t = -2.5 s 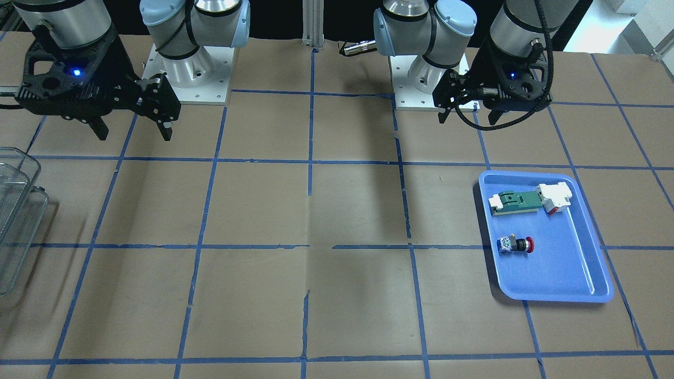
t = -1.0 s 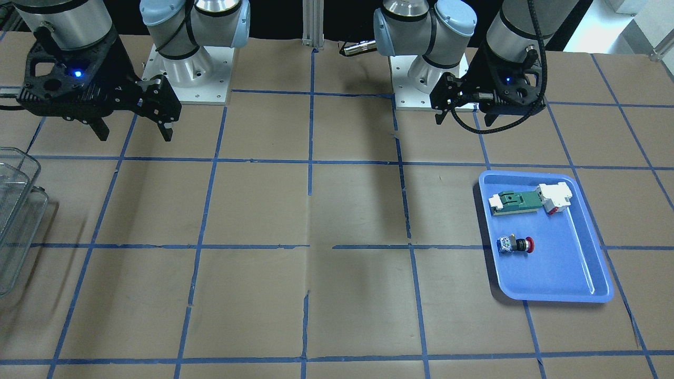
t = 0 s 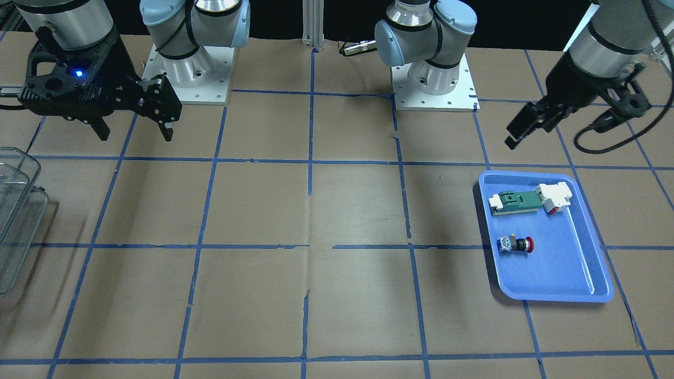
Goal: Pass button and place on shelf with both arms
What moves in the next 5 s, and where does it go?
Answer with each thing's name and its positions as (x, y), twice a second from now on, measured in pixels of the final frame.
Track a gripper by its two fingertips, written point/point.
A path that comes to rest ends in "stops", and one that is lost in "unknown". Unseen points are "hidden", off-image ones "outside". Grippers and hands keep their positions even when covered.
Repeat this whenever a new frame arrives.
robot's left gripper: (543, 131)/(510, 147) (587, 145)/(577, 173) (579, 174)/(586, 207) (564, 204)/(577, 239) (550, 216)/(563, 251) (539, 220)/(551, 255) (532, 224)/(543, 258) (524, 224)/(534, 258) (523, 224)/(533, 257) (521, 228)/(531, 258) (520, 234)/(526, 254)

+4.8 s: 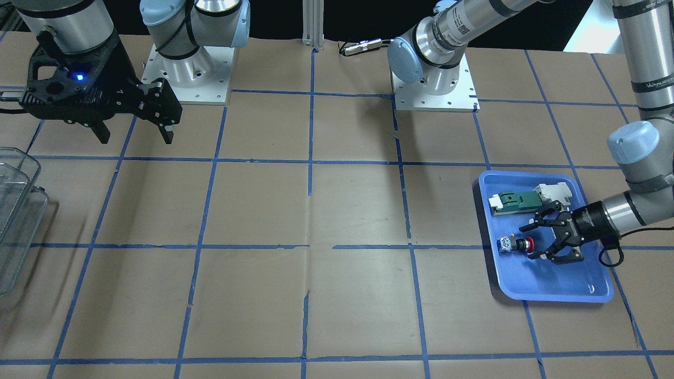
red-capped push button: (516, 244) (511, 240) (506, 236) (463, 221) (388, 198) (313, 174) (278, 162) (253, 153) (249, 148) (247, 144) (245, 141)
robot's left gripper: (520, 231)/(529, 257) (520, 236)/(525, 250) (521, 230)/(526, 246) (479, 219)/(484, 237) (386, 189)/(386, 207) (319, 168)/(316, 186) (293, 156)/(289, 174) (268, 148)/(263, 166) (260, 139)/(255, 157) stops
robot's right gripper: (167, 139)/(108, 139) (167, 140)/(108, 139) (168, 140)/(109, 140) (174, 139)/(116, 147) (181, 136)/(126, 154) (197, 122)/(152, 152) (196, 95)/(169, 134) (221, 99)/(209, 139) (232, 107)/(223, 147) (235, 111)/(226, 150) (245, 114)/(233, 153)

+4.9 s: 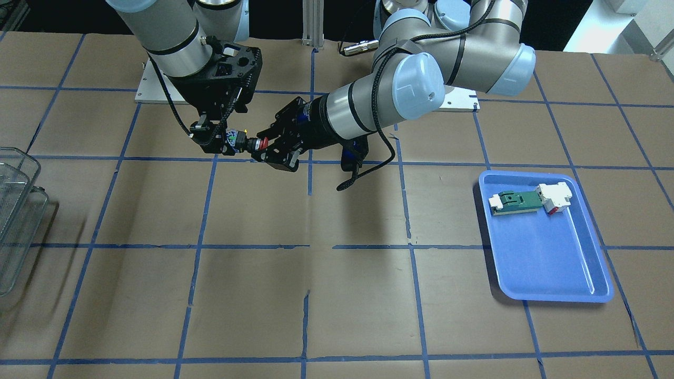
robot's left gripper: (259, 140)/(255, 157) (259, 140)/(254, 157) (259, 138)/(254, 156) (258, 138)/(254, 155) (258, 137)/(254, 155) (266, 128)/(259, 165) (334, 171)/(332, 207) (437, 195)/(425, 227) (508, 161)/(473, 184) (518, 149)/(476, 165) (504, 144)/(459, 151)
robot's right gripper: (242, 113)/(231, 152) (243, 120)/(231, 158) (241, 121)/(230, 159) (239, 132)/(233, 151) (239, 133)/(235, 150) (235, 135)/(231, 152) (169, 150)/(161, 167) (40, 157)/(28, 175) outside outside outside

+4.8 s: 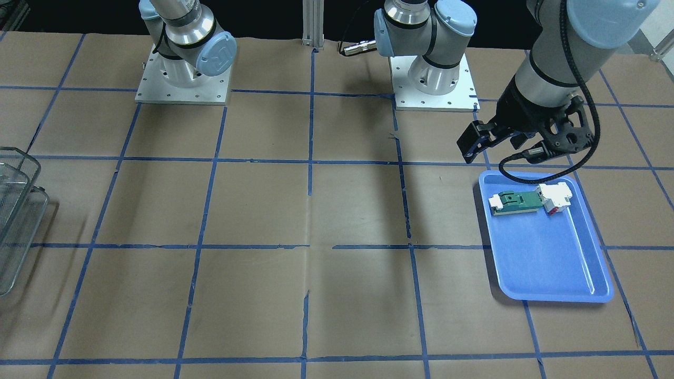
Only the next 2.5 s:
robot's left gripper: (511, 146)/(468, 159) (494, 140)/(448, 140) (484, 134)/(439, 131) (487, 127)/(442, 126) stops
robot's right gripper: outside outside outside (72, 158)/(26, 197) (146, 141)/(91, 170) (162, 137)/(102, 149)

